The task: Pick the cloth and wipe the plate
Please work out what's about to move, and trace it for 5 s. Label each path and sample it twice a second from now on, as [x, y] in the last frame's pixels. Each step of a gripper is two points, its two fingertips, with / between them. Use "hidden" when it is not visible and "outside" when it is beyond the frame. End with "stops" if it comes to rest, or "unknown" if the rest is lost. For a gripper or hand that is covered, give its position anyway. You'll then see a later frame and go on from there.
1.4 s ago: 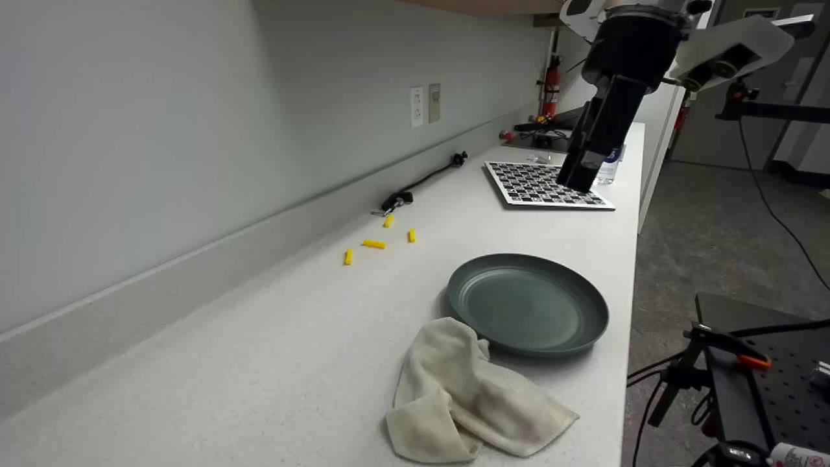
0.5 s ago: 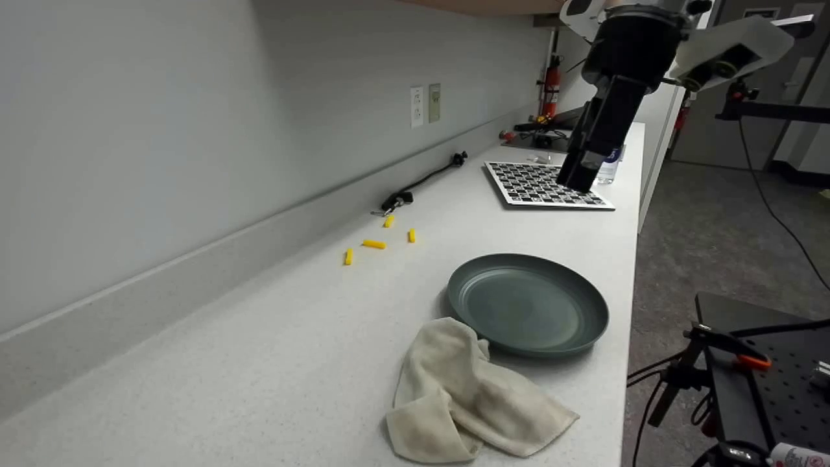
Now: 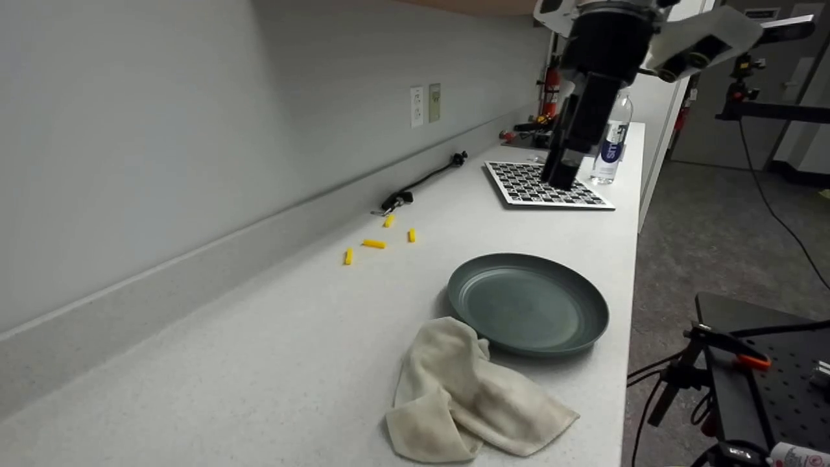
beige cloth: [467, 397] [467, 397] [467, 397] [467, 397] [467, 399] [466, 401] [466, 403] [468, 406] [466, 407] [492, 362] [512, 310]
gripper: [548, 183]/[557, 190] [479, 195]/[475, 206] [478, 196]/[473, 207] [476, 253]/[479, 280] [469, 312]/[479, 355] [456, 351]/[470, 405] [455, 351]/[468, 405] [460, 370]/[465, 398] [457, 390]/[457, 394] [484, 333]/[485, 337] [506, 277]/[506, 280]

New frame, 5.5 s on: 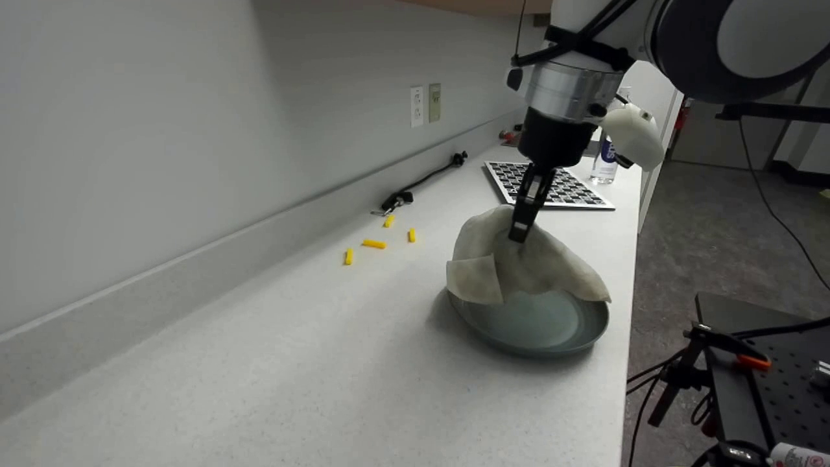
beige cloth: [521, 262] [548, 276] [553, 316] [554, 323] [553, 321] [555, 319] [551, 317] [530, 316] [514, 302] [530, 285] [532, 302]
gripper: [518, 236]/[517, 238] [548, 252]/[547, 254] [550, 271]/[542, 291] [546, 272]/[534, 307] [542, 280]/[530, 315] [539, 281]/[527, 315] [529, 302]/[517, 335] [503, 310]/[498, 323] [485, 297]/[484, 301] [504, 270]/[503, 273] [523, 297]/[522, 301]

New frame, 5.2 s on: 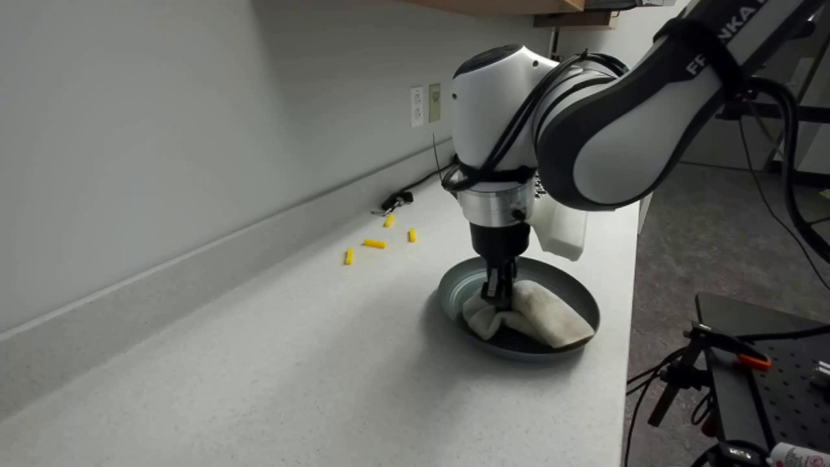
beige cloth: [527, 314] [504, 292] [538, 275] [520, 288] [504, 295] [512, 267] [541, 278] [517, 280] [502, 281] [540, 276] [522, 301]
gripper: [506, 308]/[505, 312] [485, 282]/[483, 286] [520, 264]/[519, 267] [520, 292]/[519, 296] [486, 286]/[484, 289] [506, 246]/[504, 249] [527, 273]/[525, 277] [485, 305]/[485, 309] [486, 265]/[484, 269] [528, 257]/[527, 261] [511, 298]/[510, 302]

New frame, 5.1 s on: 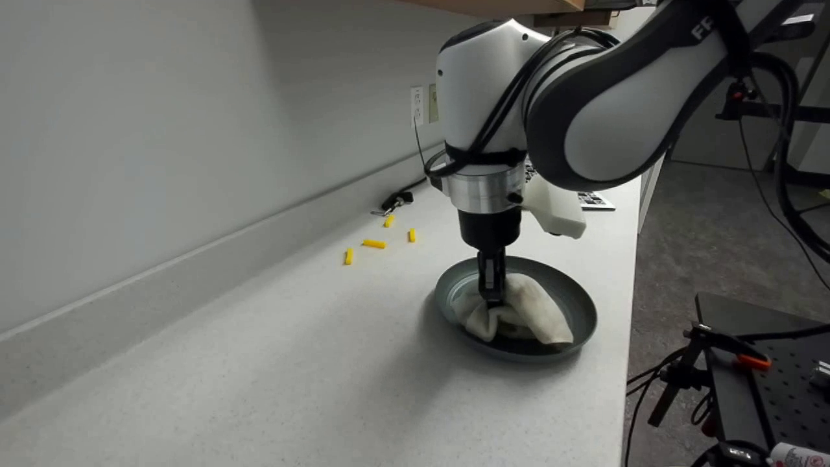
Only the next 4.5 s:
beige cloth: [514, 310] [525, 303] [536, 296] [533, 291] [473, 296] [426, 314] [403, 363] [380, 411] stops
gripper: [496, 302]/[496, 306] [468, 261]/[467, 265] [516, 246]/[515, 249] [518, 287]/[518, 291] [463, 300]/[463, 304] [388, 289]/[388, 294] [355, 311]/[357, 326] [379, 305]/[386, 349] [435, 295]/[450, 345] [484, 281]/[505, 334]

